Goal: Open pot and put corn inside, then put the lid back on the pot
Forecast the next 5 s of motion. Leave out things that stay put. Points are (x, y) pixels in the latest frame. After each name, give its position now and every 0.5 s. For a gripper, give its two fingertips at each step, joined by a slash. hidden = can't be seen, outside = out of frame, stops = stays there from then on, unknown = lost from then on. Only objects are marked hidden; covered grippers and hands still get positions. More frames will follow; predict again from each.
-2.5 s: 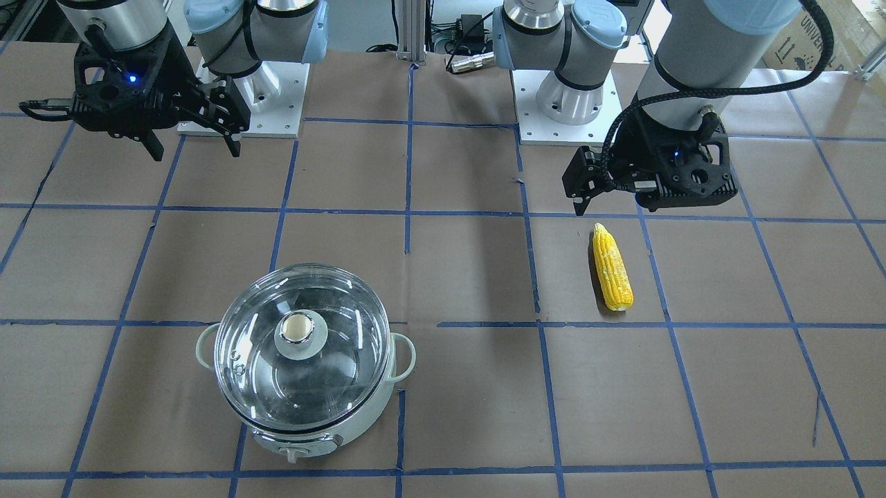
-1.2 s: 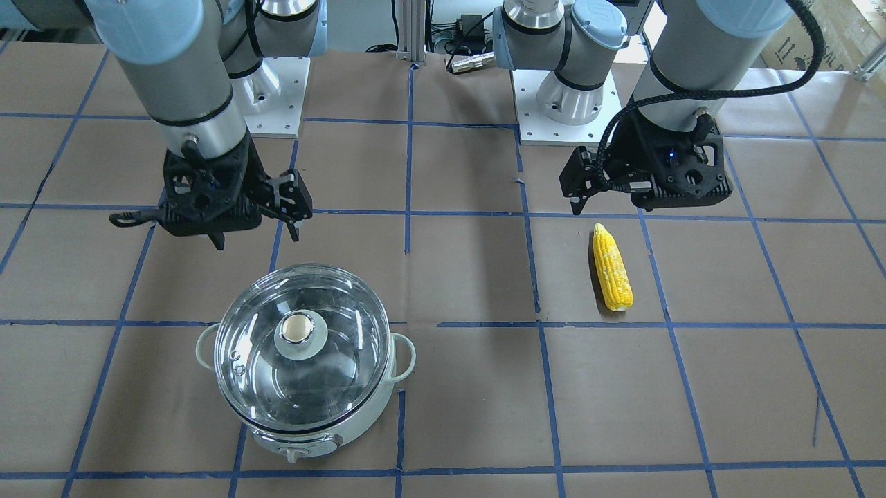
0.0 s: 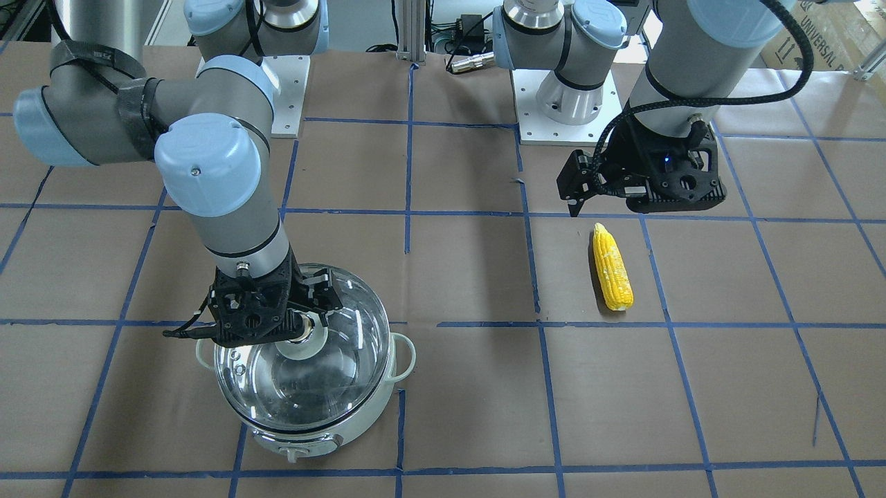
glass pot lid with knob: (302, 346) (302, 346) (302, 346) (302, 346) (302, 345) (300, 339) (299, 334) (267, 285) (234, 233) (219, 180) (210, 164)
robot's left gripper: (639, 209)/(574, 213) (639, 209)/(574, 213) (639, 210)/(574, 213) (639, 210)/(574, 213) (640, 211)/(575, 214) (639, 211)/(574, 214) (650, 227)/(589, 229) (672, 254)/(616, 253) (647, 270)/(599, 267) (630, 279)/(587, 276) (615, 279)/(594, 278)
robot's right gripper: (322, 321)/(258, 331) (321, 325)/(259, 334) (324, 332)/(262, 341) (336, 328)/(280, 338) (328, 331)/(282, 340) (320, 330)/(284, 336) (313, 320)/(278, 326) (305, 300)/(269, 306) (247, 211)/(208, 216) (223, 147)/(187, 149) (224, 146)/(189, 148)

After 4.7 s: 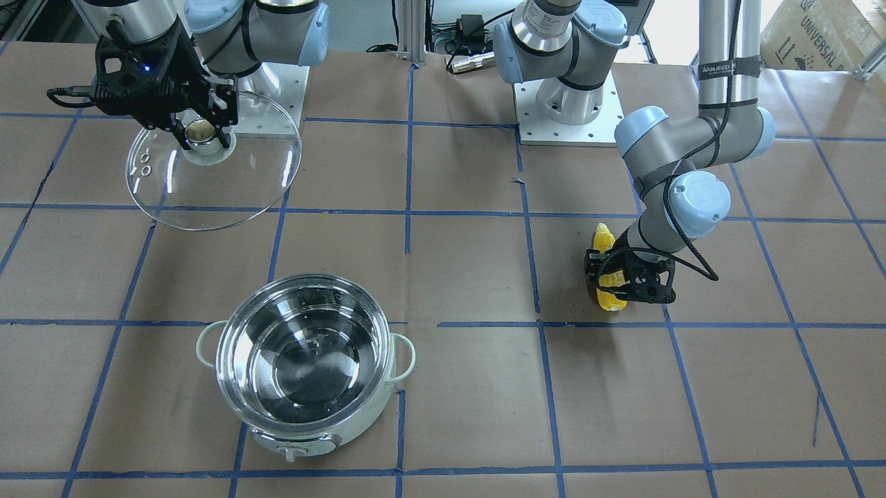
glass pot lid with knob: (213, 160) (208, 165) (204, 171) (199, 177) (197, 180) (197, 180) (198, 180) (200, 183) (203, 188) (224, 235) (251, 297)
yellow corn cob: (608, 267) (595, 270) (537, 293) (453, 327) (393, 352) (368, 363) (342, 374) (319, 371) (297, 362) stops
robot's left gripper: (625, 278)/(588, 276) (607, 280)/(593, 279) (560, 291)/(544, 291) (470, 320)/(452, 319) (389, 355)/(369, 351) (351, 369)/(332, 366) (350, 375)/(329, 371) (372, 376)/(310, 363) (423, 378)/(357, 363) (549, 329)/(480, 318) (631, 241)/(567, 240)
robot's right gripper: (225, 146)/(189, 147) (222, 148)/(186, 150) (214, 156)/(177, 158) (210, 161)/(172, 163) (210, 161)/(173, 164) (211, 162)/(174, 164) (211, 162)/(174, 164) (212, 162)/(174, 164) (215, 168)/(178, 170) (229, 219)/(191, 223) (266, 281)/(228, 288)

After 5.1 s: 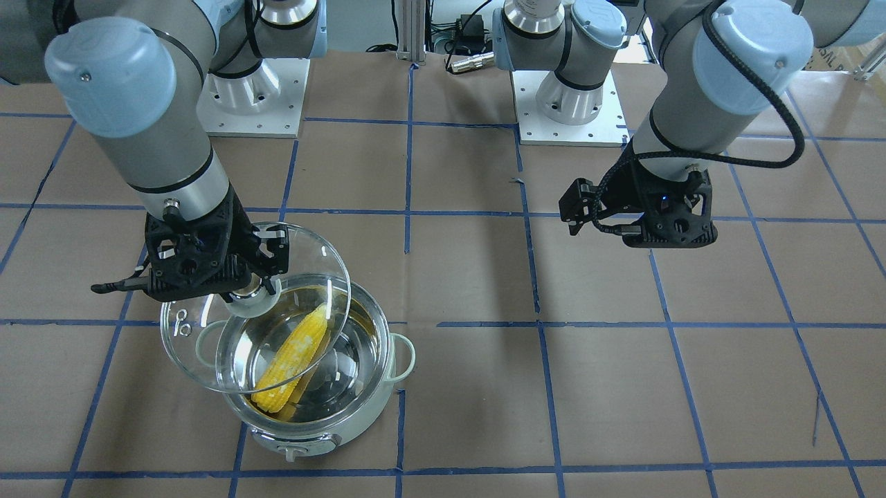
glass pot lid with knob: (256, 308) (277, 328) (296, 346) stops
robot's left gripper: (636, 231)/(573, 231) (647, 219)/(584, 220) (644, 210)/(580, 210) stops
robot's right gripper: (271, 290)/(233, 298) (299, 328)/(263, 337) (309, 334)/(274, 343) (311, 333)/(276, 342) (311, 334)/(277, 343) (311, 332)/(276, 341) (313, 330)/(278, 339) (317, 329)/(283, 338) (316, 330)/(282, 339) (315, 331)/(280, 341) (323, 327)/(266, 342)

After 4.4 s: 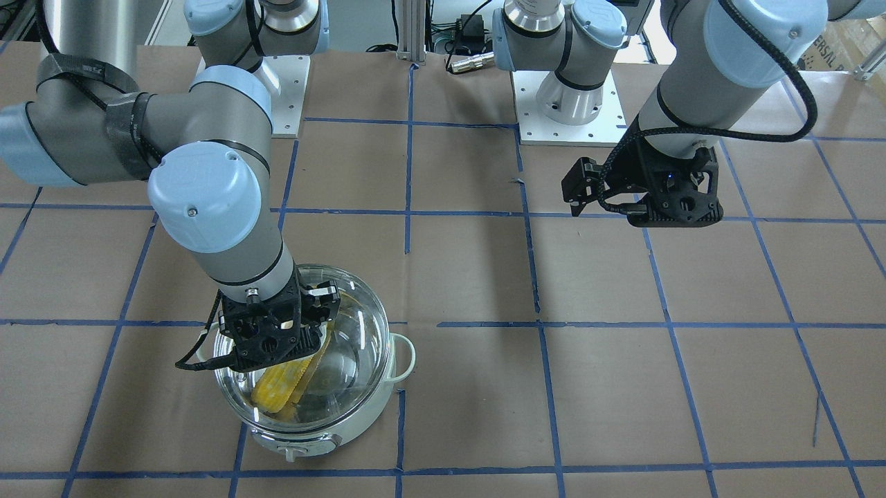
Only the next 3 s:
robot's left gripper: (638, 211)/(576, 212) (638, 212)/(576, 212) (638, 212)/(576, 213) (638, 213)/(576, 213) (641, 211)/(578, 212) (646, 214)/(581, 215) (653, 179)/(586, 179)
robot's right gripper: (315, 331)/(281, 340) (319, 330)/(272, 342) (314, 309)/(246, 325) (259, 219)/(186, 229) (245, 167)/(174, 173) (238, 172)/(163, 179) (243, 176)/(170, 180)

